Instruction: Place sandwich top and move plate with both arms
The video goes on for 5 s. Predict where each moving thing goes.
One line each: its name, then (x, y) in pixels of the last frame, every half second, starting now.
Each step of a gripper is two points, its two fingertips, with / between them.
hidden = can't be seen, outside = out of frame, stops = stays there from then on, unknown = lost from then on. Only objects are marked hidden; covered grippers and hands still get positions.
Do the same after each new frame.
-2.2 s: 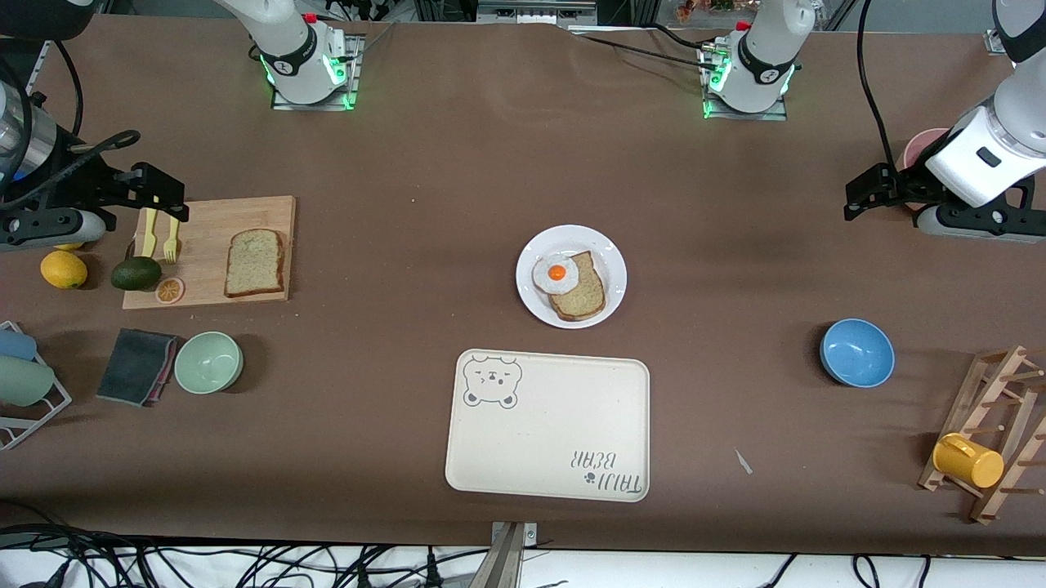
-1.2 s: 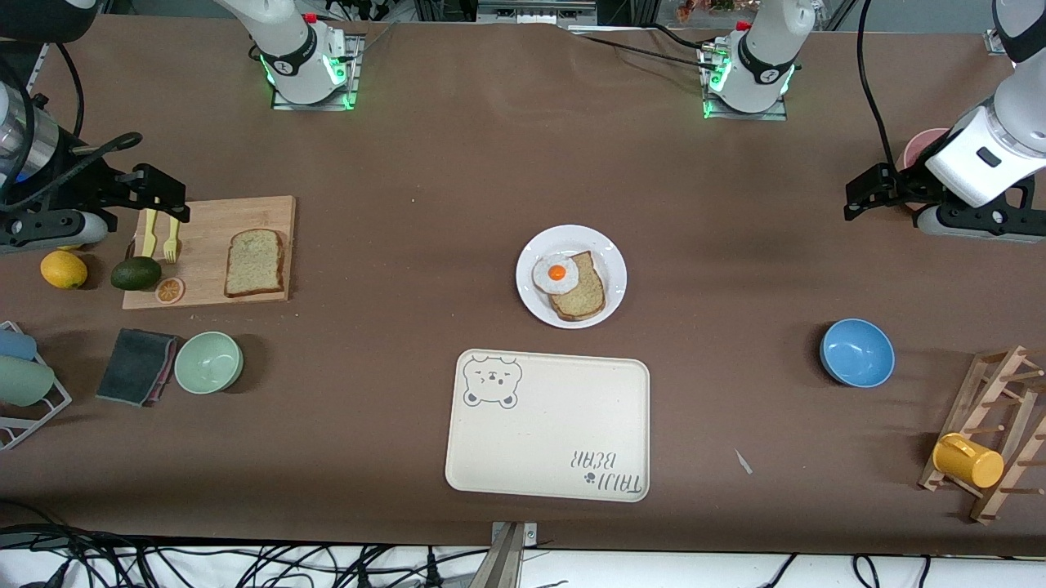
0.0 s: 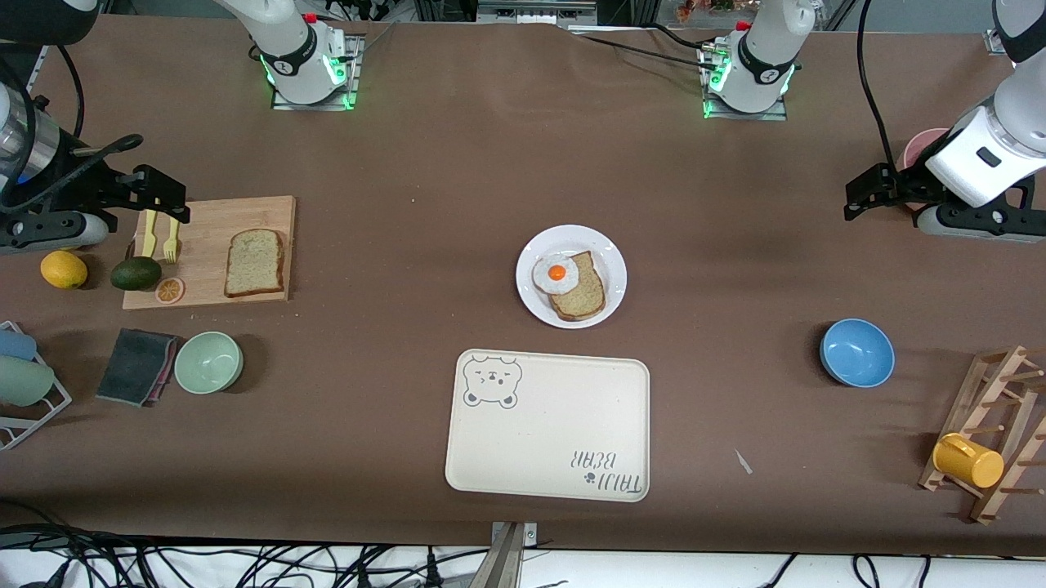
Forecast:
robot's right gripper: (119, 225)/(185, 217) (119, 225)/(185, 217) (122, 226)/(188, 218) (131, 229)/(195, 221) (153, 237)/(213, 230) (169, 247)/(226, 241) (208, 259)/(259, 256) (245, 253)/(294, 252) (262, 262)/(308, 259) (267, 258)/(293, 255) (261, 261)/(284, 258)

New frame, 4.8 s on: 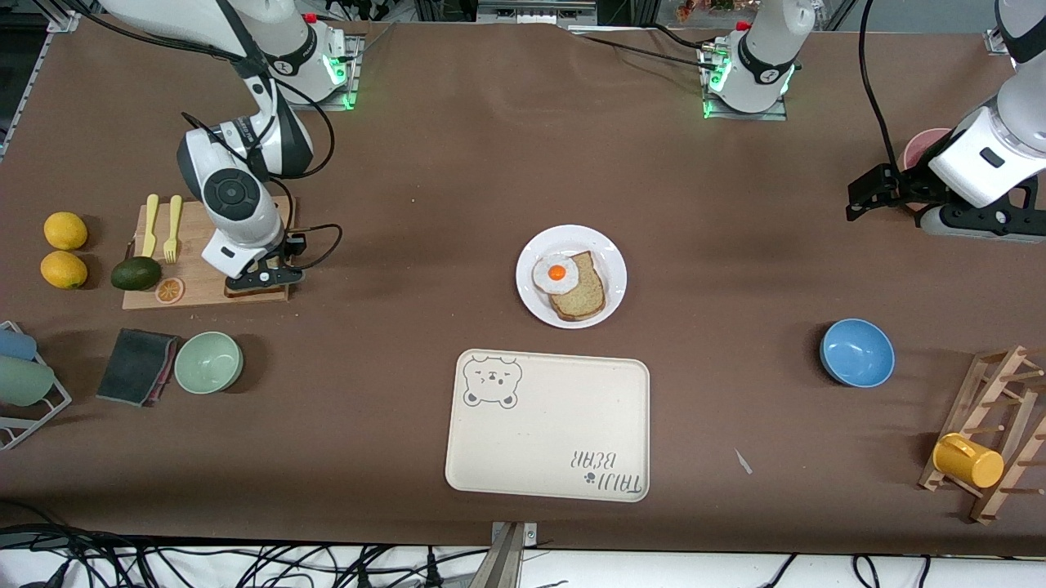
plain bread slice: (255, 261) (255, 261) (255, 261) (255, 261) (255, 261) (265, 288) (305, 301) (399, 288) (485, 273) (541, 263) (549, 270)
robot's right gripper: (261, 259)/(285, 256) (263, 261)/(286, 258) (267, 260)/(286, 257) (270, 260)/(280, 259) (273, 260)/(276, 260) (277, 278)/(280, 278) (318, 280)/(321, 280) (413, 270)/(416, 269) (508, 254)/(510, 254) (562, 248)/(565, 248) (569, 257)/(572, 258)

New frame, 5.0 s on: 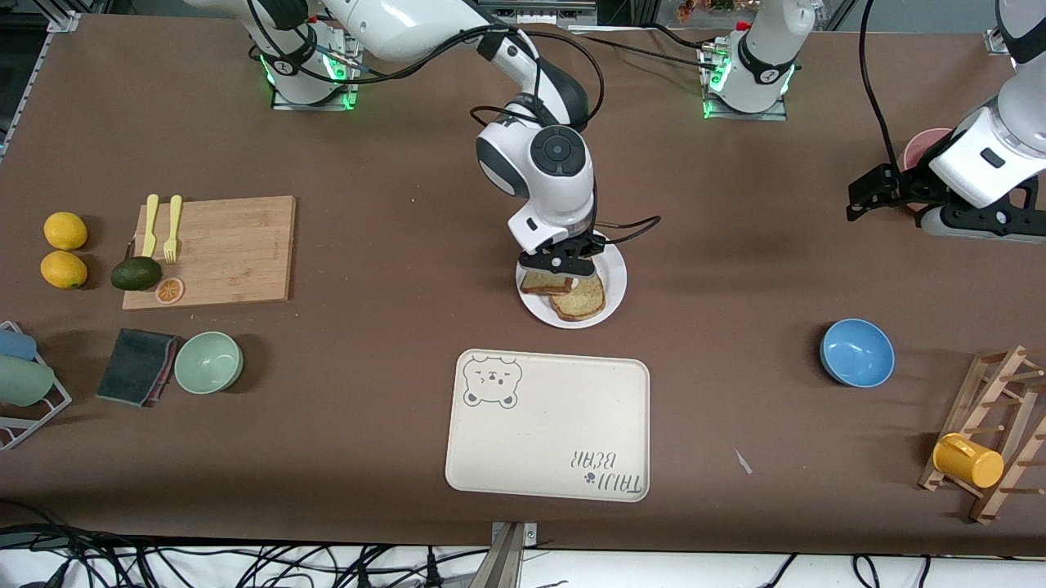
plain bread slice: (549, 269) (557, 276) (560, 274) (563, 271) (565, 269) (565, 269) (565, 269) (564, 269) (558, 262) (560, 265) (567, 295)
white round plate: (570, 276) (570, 276) (570, 276) (570, 276) (570, 276) (570, 276) (570, 276) (569, 275) (563, 272) (566, 276) (573, 306)
toasted bread slice: (577, 287) (577, 287) (577, 287) (577, 287) (577, 287) (577, 287) (577, 287) (575, 287) (570, 283) (573, 288) (582, 322)
robot's left gripper: (850, 214)/(912, 220) (851, 214)/(913, 220) (837, 217)/(897, 223) (772, 226)/(821, 235) (671, 276)/(708, 284) (628, 294)/(649, 301) (618, 283)/(633, 296) (607, 269)/(615, 278) (605, 272)/(606, 274) (605, 273)/(606, 274) (616, 298)/(617, 298)
robot's right gripper: (569, 257)/(572, 257) (561, 260)/(579, 263) (535, 263)/(576, 271) (408, 273)/(462, 276) (267, 263)/(325, 261) (178, 235)/(239, 229) (151, 217)/(212, 210) (155, 219)/(215, 212) (153, 221)/(214, 215) (145, 224)/(208, 219) (143, 223)/(205, 218)

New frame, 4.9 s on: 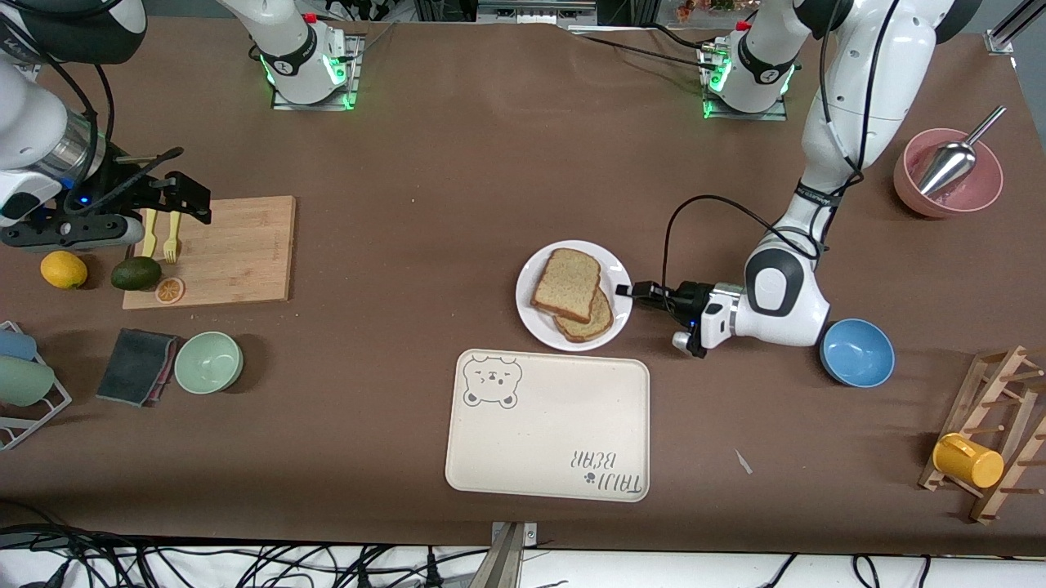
plain bread slice: (567, 284) (564, 341) (575, 407) (562, 413) (548, 419) (537, 423) stops
white round plate: (574, 296) (569, 352) (582, 416) (569, 423) (557, 427) (546, 431) stops
toasted bread slice: (582, 310) (583, 370) (599, 431) (587, 436) (573, 440) (563, 443) stops
robot's left gripper: (616, 289)/(617, 290) (612, 335)/(613, 335) (619, 389)/(620, 389) (626, 417)/(626, 416) (596, 409)/(597, 408) (579, 401)/(584, 399) (586, 394)/(605, 396) (620, 384)/(649, 393) (687, 365)/(731, 379) (783, 289)/(846, 300) (844, 234)/(910, 240)
robot's right gripper: (143, 223)/(206, 218) (142, 224)/(204, 219) (141, 232)/(203, 227) (139, 237)/(201, 233) (139, 237)/(201, 233) (138, 237)/(200, 233) (139, 238)/(200, 234) (134, 238)/(196, 235) (125, 238)/(187, 236) stops

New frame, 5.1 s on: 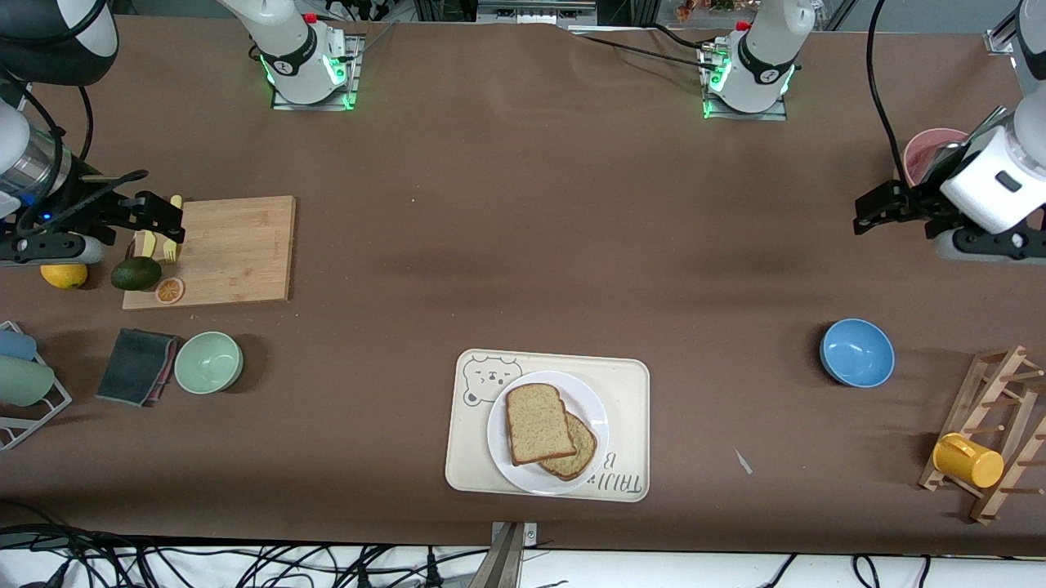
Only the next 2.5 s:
robot's left gripper: (857, 227)/(922, 231) (845, 211)/(909, 214) stops

